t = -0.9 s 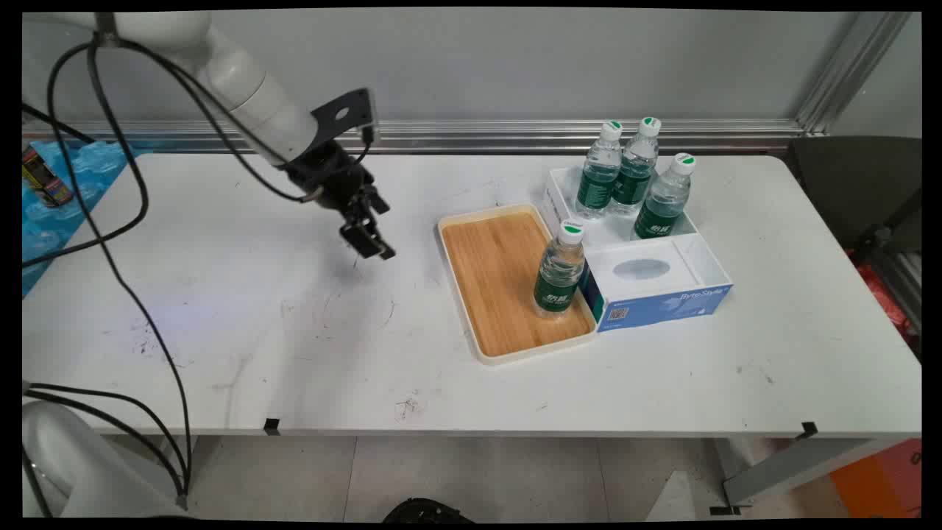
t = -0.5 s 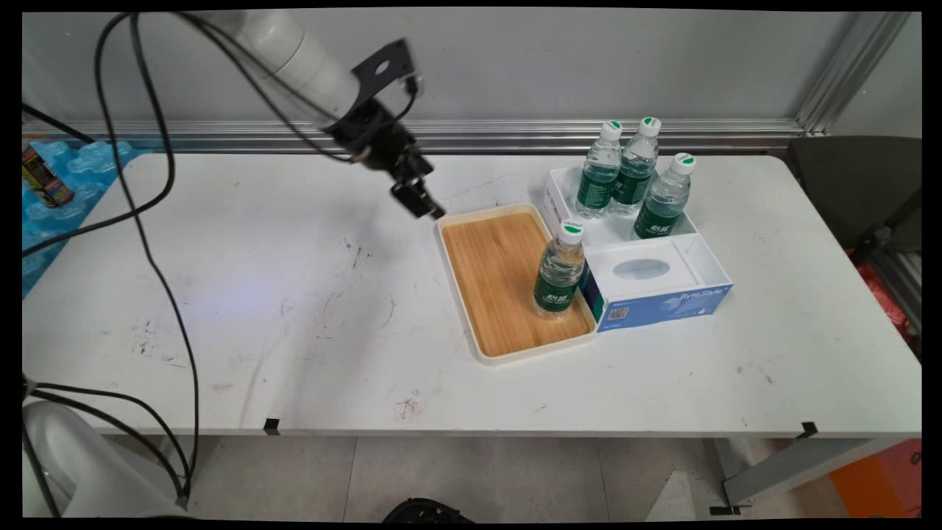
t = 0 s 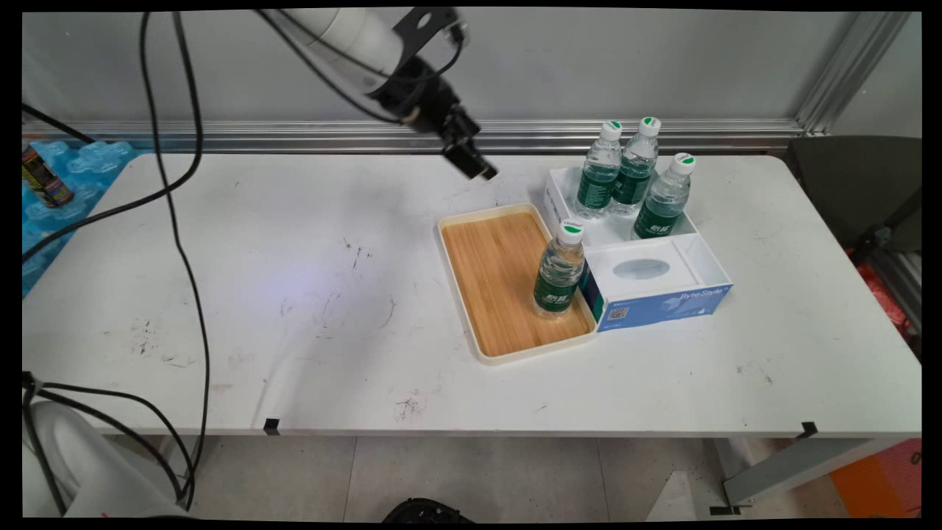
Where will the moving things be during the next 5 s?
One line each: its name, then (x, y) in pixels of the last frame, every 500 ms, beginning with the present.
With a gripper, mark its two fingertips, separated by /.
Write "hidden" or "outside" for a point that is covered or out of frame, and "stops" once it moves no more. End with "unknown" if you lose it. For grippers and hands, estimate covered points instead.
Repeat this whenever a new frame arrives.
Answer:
water bottle with green label: (599, 172) (599, 172) (599, 172) (599, 172) (599, 172) (599, 172) (599, 172) (602, 167) (609, 157) (616, 146) (605, 140)
robot gripper: (490, 175)/(477, 131) (541, 144)/(522, 99) (565, 148)/(546, 104) (586, 155)/(567, 111) (596, 162)/(577, 120) (605, 170)/(587, 128) (609, 175)/(593, 137) (613, 171)/(598, 138) (619, 160)/(605, 131) (626, 148)/(612, 125) (617, 142)/(603, 119)

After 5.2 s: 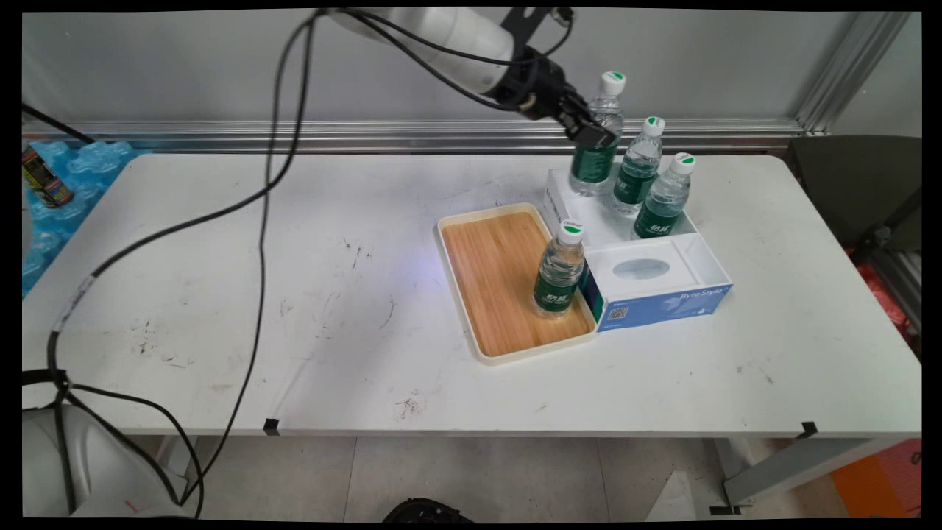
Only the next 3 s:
water bottle with green label: (598, 138) (537, 171) (500, 212) (497, 239) (503, 258) (508, 269) (514, 281)
robot gripper: (611, 140)/(596, 116) (546, 174)/(535, 149) (508, 217)/(501, 188) (504, 245)/(498, 214) (510, 265)/(502, 233) (516, 279)/(507, 246) (521, 294)/(512, 259)

